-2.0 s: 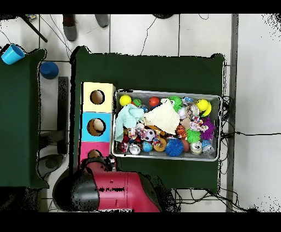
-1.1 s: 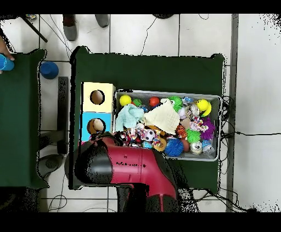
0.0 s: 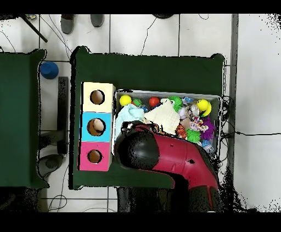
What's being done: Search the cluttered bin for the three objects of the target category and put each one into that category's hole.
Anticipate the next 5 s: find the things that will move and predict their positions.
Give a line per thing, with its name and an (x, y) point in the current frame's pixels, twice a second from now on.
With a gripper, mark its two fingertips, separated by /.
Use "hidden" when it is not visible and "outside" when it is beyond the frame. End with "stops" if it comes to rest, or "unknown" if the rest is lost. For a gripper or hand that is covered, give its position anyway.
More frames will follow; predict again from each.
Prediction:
wide blue plastic cup: hidden hidden hidden hidden (2, 76) (4, 90) stops
gripper: (137, 123)/(148, 124) (144, 120)/(155, 121) (153, 117)/(163, 119) (164, 117)/(175, 119) (178, 119)/(188, 121) (183, 124)/(193, 125) (178, 128)/(188, 129) (174, 130)/(184, 130) (170, 132)/(179, 132) (167, 136)/(175, 136) (164, 141)/(172, 140)

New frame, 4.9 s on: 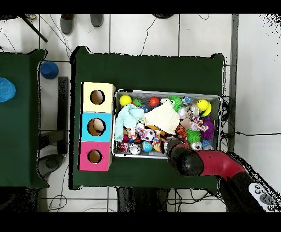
gripper: (164, 142)/(172, 141) (168, 146)/(175, 145) (170, 144)/(177, 144) (171, 143)/(179, 142) (176, 141)/(184, 140) (179, 139)/(187, 139) (178, 139)/(186, 138) (178, 136)/(186, 135) (179, 134)/(187, 133) (180, 132)/(188, 131) (181, 132)/(189, 132)

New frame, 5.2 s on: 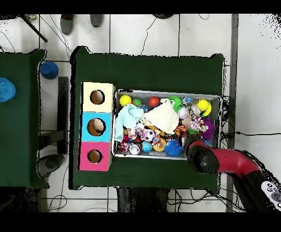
orange ball with black stripes: (181, 130) (182, 130) (184, 129) (189, 126) (188, 125) (177, 125) (164, 126) (150, 128) (133, 131) (121, 136) (116, 144)
gripper: (184, 132)/(187, 132) (186, 132)/(186, 132) (187, 131)/(187, 131) (193, 127)/(193, 127) (195, 125)/(195, 125) (183, 125)/(183, 125) (171, 128)/(171, 128) (154, 129)/(154, 129) (137, 133)/(137, 133) (124, 139)/(124, 139) (123, 145)/(123, 145)

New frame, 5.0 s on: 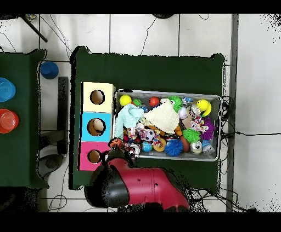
orange ball with black stripes: (116, 144) (114, 148) (109, 151) (106, 152) (104, 153) (100, 155) (96, 155) (95, 155) (94, 155) stops
gripper: (123, 146)/(123, 146) (121, 150)/(121, 150) (115, 153)/(115, 153) (112, 154)/(112, 154) (110, 155)/(111, 155) (106, 157)/(106, 157) (104, 159)/(104, 159) (103, 159)/(104, 159) (102, 158)/(102, 158) (99, 156)/(99, 156) (99, 156)/(99, 156)

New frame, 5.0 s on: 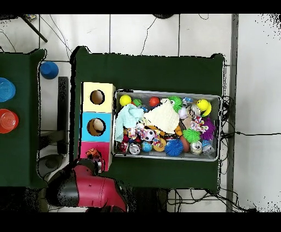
gripper: (99, 156)/(99, 156) (99, 156)/(99, 156) (98, 155)/(100, 155) (95, 154)/(104, 154) (96, 153)/(105, 153) (94, 151)/(104, 151) (92, 149)/(101, 149) (91, 147)/(101, 147) (98, 146)/(98, 146) (99, 146)/(99, 146) (101, 147)/(101, 147)

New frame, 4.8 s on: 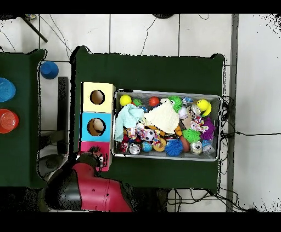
gripper: (99, 147)/(99, 147) (101, 148)/(101, 148) (103, 150)/(103, 150) (103, 150)/(103, 150) (103, 150)/(103, 150) (106, 144)/(106, 144) (107, 140)/(107, 140) (103, 142)/(103, 142) (101, 146)/(101, 146) (103, 146)/(103, 146) (105, 148)/(105, 148)

